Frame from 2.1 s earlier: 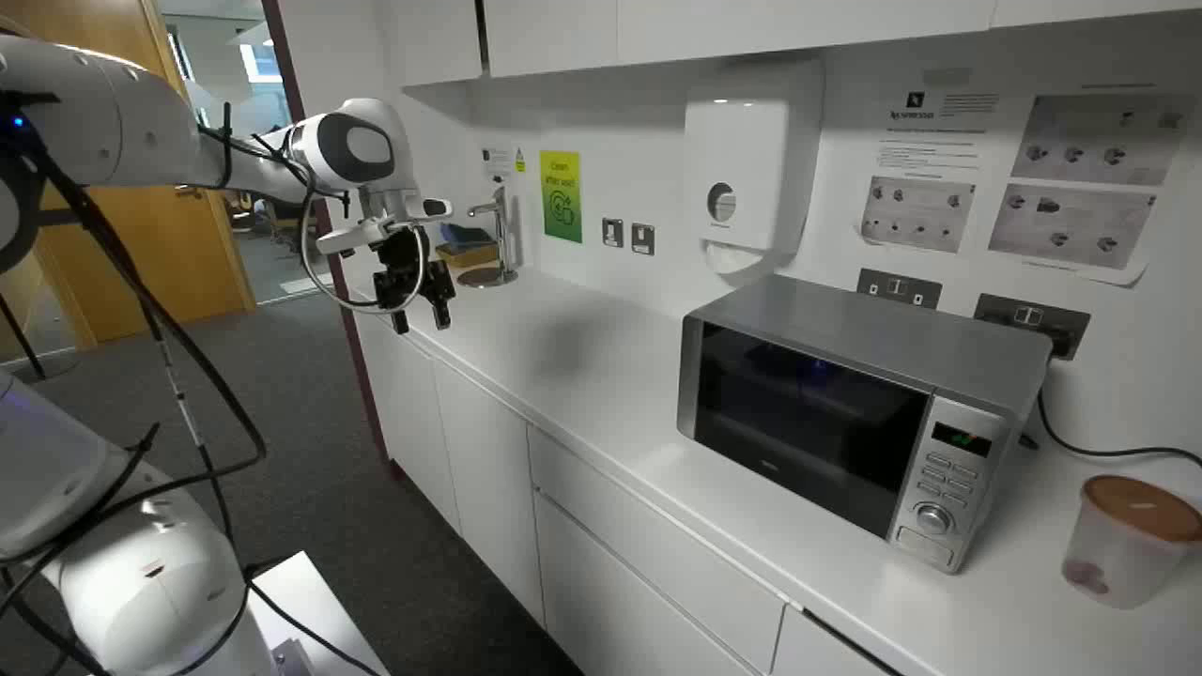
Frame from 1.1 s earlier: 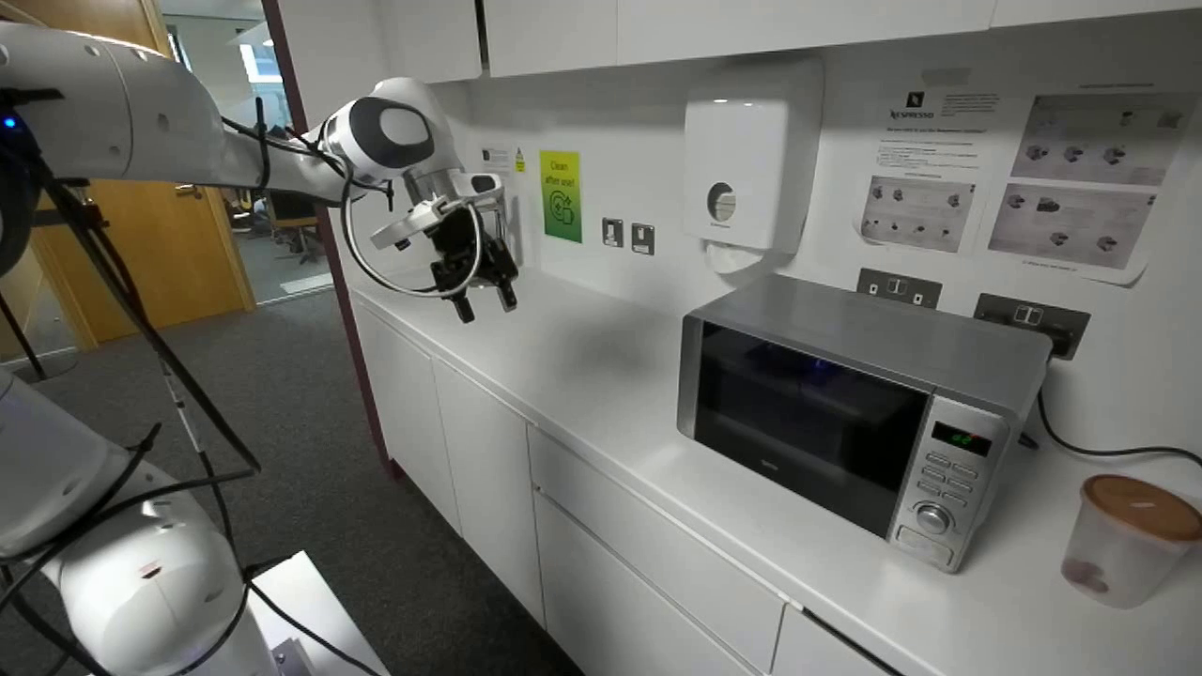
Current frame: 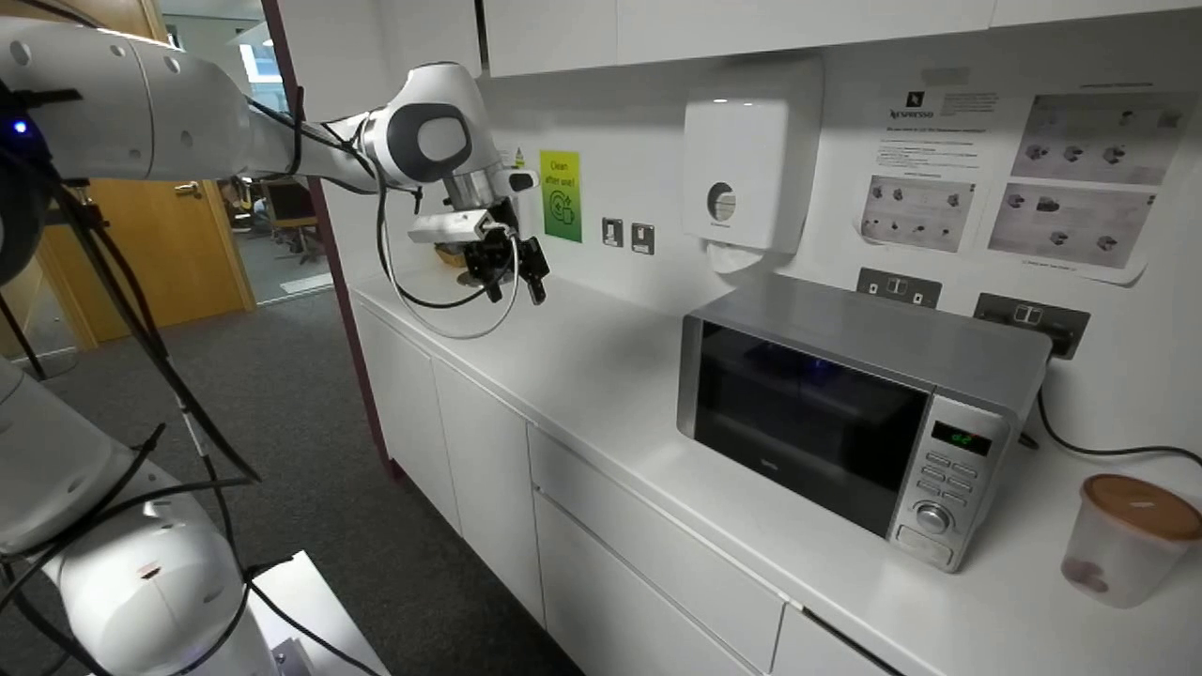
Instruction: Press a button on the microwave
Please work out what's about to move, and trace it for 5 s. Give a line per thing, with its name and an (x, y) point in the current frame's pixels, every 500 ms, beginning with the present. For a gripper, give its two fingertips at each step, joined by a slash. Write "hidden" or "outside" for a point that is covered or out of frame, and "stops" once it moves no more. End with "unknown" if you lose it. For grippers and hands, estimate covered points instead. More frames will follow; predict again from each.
gripper: (541, 302)/(501, 301) (556, 291)/(521, 270) (600, 271)/(572, 234) (599, 272)/(572, 235) (615, 276)/(589, 236) (692, 256)/(680, 192) (775, 310)/(764, 244) (785, 306)/(763, 245) (782, 299)/(761, 238) (786, 298)/(766, 236) (869, 273)/(863, 197)

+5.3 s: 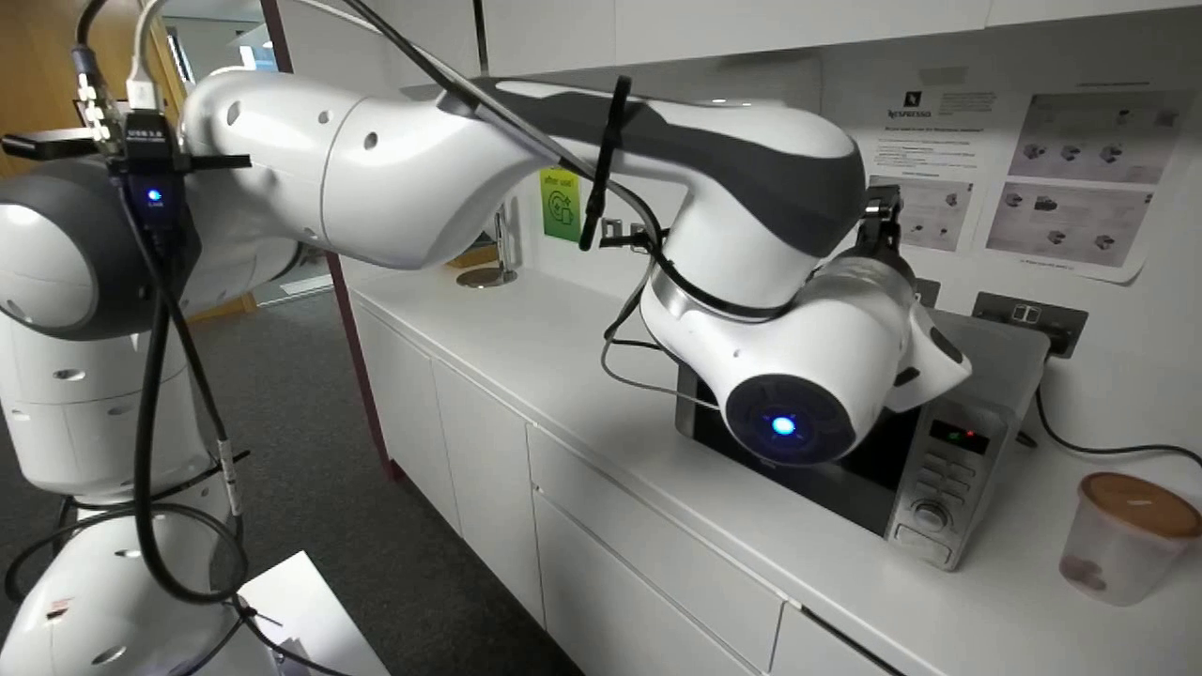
gripper: (887, 289)/(891, 211) (875, 370)/(886, 299) (888, 404)/(901, 333) (922, 435)/(938, 364) (910, 450)/(927, 384) (911, 448)/(929, 383) (919, 449)/(939, 384) (986, 494)/(1028, 445) (940, 535)/(975, 492) (921, 533)/(938, 505) (924, 507)/(924, 506)

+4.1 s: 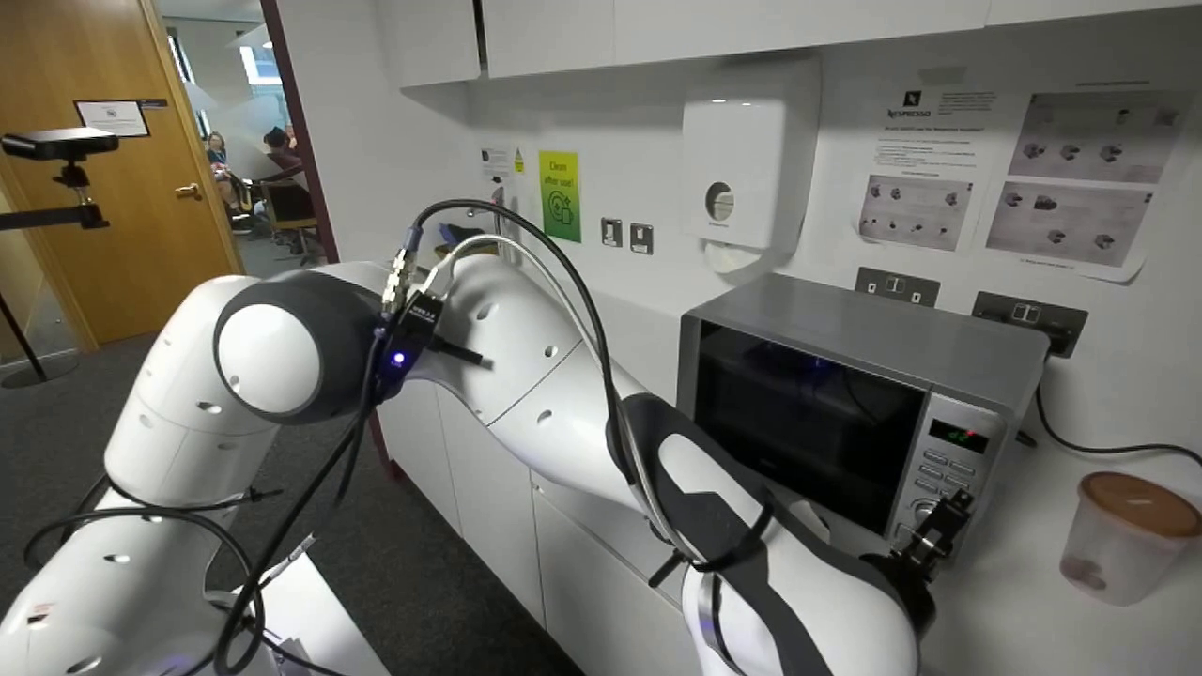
gripper: (929, 540)/(961, 496) (923, 527)/(935, 506) (923, 499)/(923, 499) (938, 467)/(938, 467) (943, 471)/(943, 471) (932, 468)/(932, 468) stops

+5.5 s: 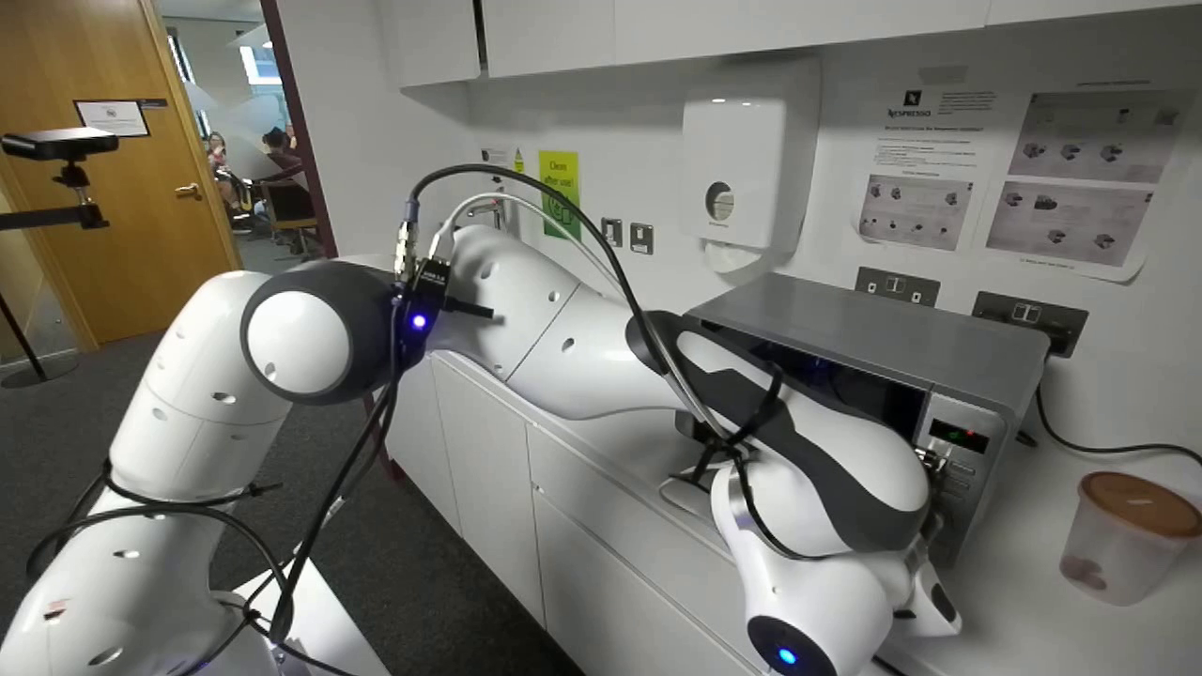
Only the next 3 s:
gripper: (930, 463)/(930, 463) (925, 463)/(925, 463) (927, 461)/(927, 461) (932, 472)/(932, 472) (829, 534)/(829, 534) (700, 599)/(700, 599) (720, 663)/(720, 663)

